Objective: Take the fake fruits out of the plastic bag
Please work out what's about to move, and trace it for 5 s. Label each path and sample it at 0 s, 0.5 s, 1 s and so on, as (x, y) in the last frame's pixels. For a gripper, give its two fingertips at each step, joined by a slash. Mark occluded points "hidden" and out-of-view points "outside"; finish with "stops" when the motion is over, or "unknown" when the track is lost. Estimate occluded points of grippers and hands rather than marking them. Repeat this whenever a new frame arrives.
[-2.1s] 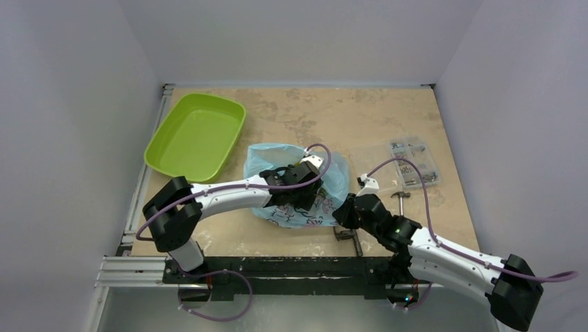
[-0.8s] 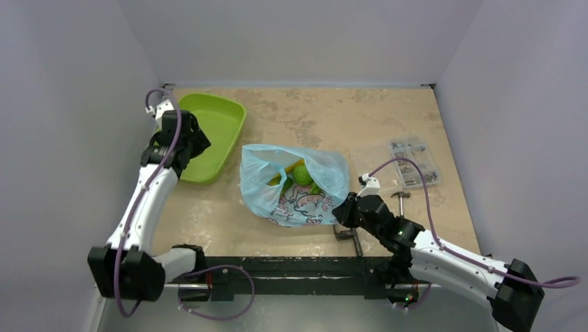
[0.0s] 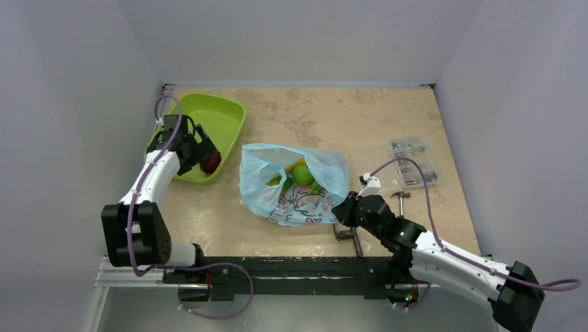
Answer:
light blue plastic bag: (295, 185) (295, 185) (295, 185) (295, 184) (294, 181) (295, 182) (295, 182) (296, 181) (295, 177) (294, 172) (294, 186)
green and orange mango: (283, 183) (283, 183) hidden hidden hidden hidden hidden (288, 192) (281, 177) (274, 164) (280, 191)
robot's left gripper: (191, 168)/(214, 153) (199, 162)/(220, 150) (267, 182)/(285, 186) (295, 186)/(309, 195) (278, 173)/(295, 186) (273, 183)/(287, 193) (289, 175)/(302, 185) (291, 181)/(302, 189) (290, 154)/(299, 162) (272, 157)/(284, 160) (279, 188)/(293, 190)

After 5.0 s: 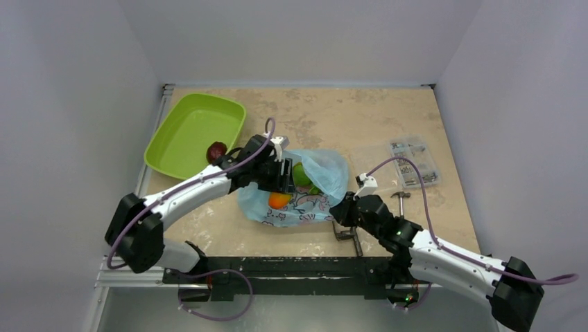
green and orange mango: (280, 194) (292, 193) (291, 194) (290, 194) (289, 193) (293, 182) (241, 162) (201, 159) (197, 166) stops
robot's left gripper: (281, 188)/(295, 190) (280, 191)/(301, 197) (286, 189)/(302, 197) (290, 186)/(306, 195) (289, 191)/(300, 198) (294, 179)/(304, 184) (240, 159)/(255, 160) (182, 156)/(197, 152) (188, 162)/(207, 154) (198, 156)/(216, 149) (244, 172)/(256, 174)

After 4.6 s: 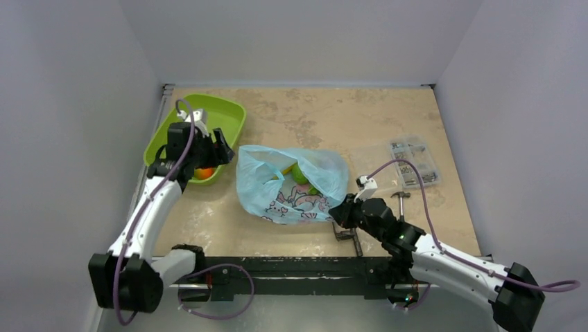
green grape bunch: (314, 190) (314, 190) hidden hidden (316, 190) (305, 185) (291, 179) (276, 173) (201, 145) hidden (181, 162)
robot's left gripper: (214, 157)/(232, 153) (256, 176)/(267, 180) (300, 193)/(308, 196) (313, 183)/(322, 186) (315, 179)/(325, 182) (317, 181)/(318, 181) (307, 184)/(308, 184) (276, 171)/(277, 172) (192, 138)/(194, 138) (175, 141)/(189, 135) (184, 145)/(209, 134)

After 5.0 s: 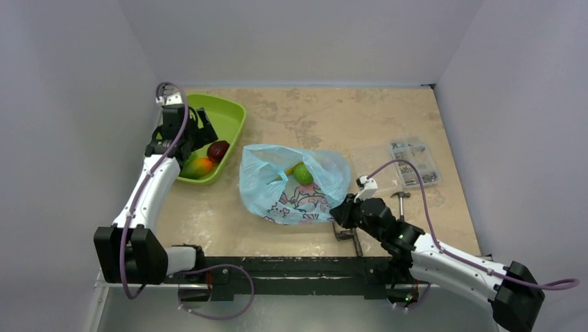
round green fruit: (304, 173) (304, 173) (304, 173) (304, 173) hidden hidden hidden (303, 175) (256, 153) (215, 137) (205, 142)
robot's left gripper: (187, 145)/(212, 134) (237, 139)/(260, 142) (266, 179)/(287, 187) (284, 188)/(303, 197) (297, 170)/(319, 177) (293, 171)/(315, 177) (296, 170)/(315, 175) (293, 181)/(312, 187) (278, 170)/(297, 175) (199, 142)/(220, 135) (193, 153)/(204, 138)

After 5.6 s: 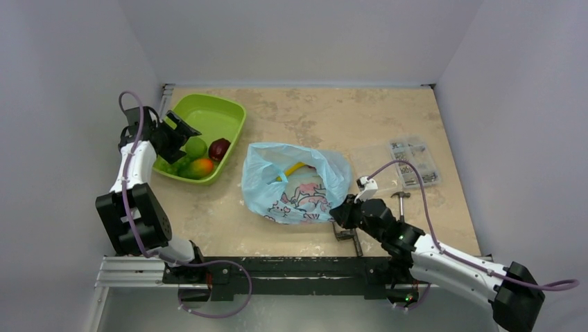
light blue plastic bag: (296, 183) (296, 183) (297, 181) (293, 185) (288, 191) (288, 191) (288, 192) (290, 193) stops
round green fruit: (195, 148) (213, 115) stops
red grape bunch: (313, 166) (313, 166) (315, 166) hidden hidden hidden hidden hidden hidden hidden (311, 187)
yellow banana: (292, 170) (292, 170) (294, 168) (290, 174) (284, 182) hidden hidden hidden hidden hidden hidden
robot's left gripper: (185, 152)/(199, 133) (203, 147)/(221, 134) (269, 175)/(285, 181) (287, 205)/(307, 211) (264, 221)/(285, 224) (299, 191)/(313, 194) (310, 190)/(317, 189) (310, 186)/(315, 183) (314, 182)/(319, 178) (322, 173)/(322, 172) (309, 174)/(310, 174)
robot's right gripper: (330, 211)/(332, 211) (330, 208)/(332, 208) (334, 200)/(340, 200) (329, 193)/(356, 197) (340, 190)/(341, 190) (336, 192)/(337, 192) (338, 193)/(339, 193) (338, 193)/(339, 193) stops

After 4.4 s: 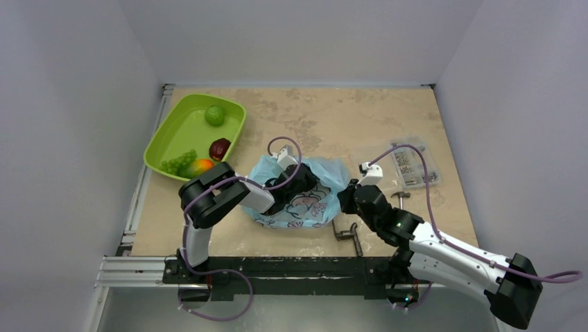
red grape bunch: hidden (312, 185) (301, 199) (293, 189) (249, 167) (217, 173) (203, 153) (195, 149) (194, 155) stops
robot's left gripper: (322, 173)/(322, 172) (312, 172)/(312, 172) (302, 185)/(303, 186) (294, 161)/(295, 162) (240, 138)/(241, 138) (199, 141)/(200, 141) (188, 121)/(189, 120) (182, 124)/(183, 124) (184, 128)/(197, 122) (225, 131)/(239, 130) (271, 181)/(281, 190)

